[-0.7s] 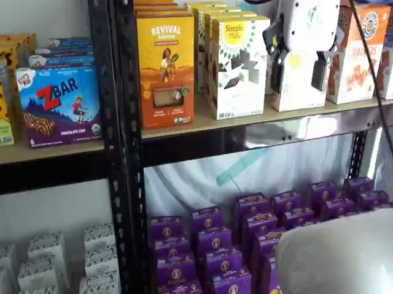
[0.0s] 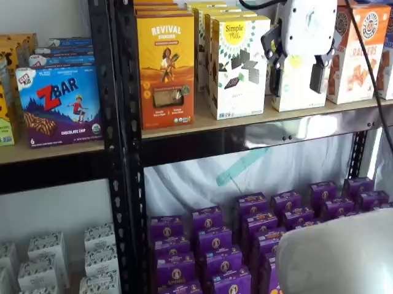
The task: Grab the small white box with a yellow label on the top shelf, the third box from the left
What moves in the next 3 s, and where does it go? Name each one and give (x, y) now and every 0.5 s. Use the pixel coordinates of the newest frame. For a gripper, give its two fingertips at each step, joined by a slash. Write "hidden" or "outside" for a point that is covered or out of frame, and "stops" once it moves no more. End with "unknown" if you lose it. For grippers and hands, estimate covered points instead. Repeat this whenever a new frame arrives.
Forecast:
white gripper with black fingers: (275, 96)/(316, 92) (277, 89)/(317, 84) (281, 79)/(316, 75) (287, 65)/(320, 62) (289, 60)/(322, 56) stops

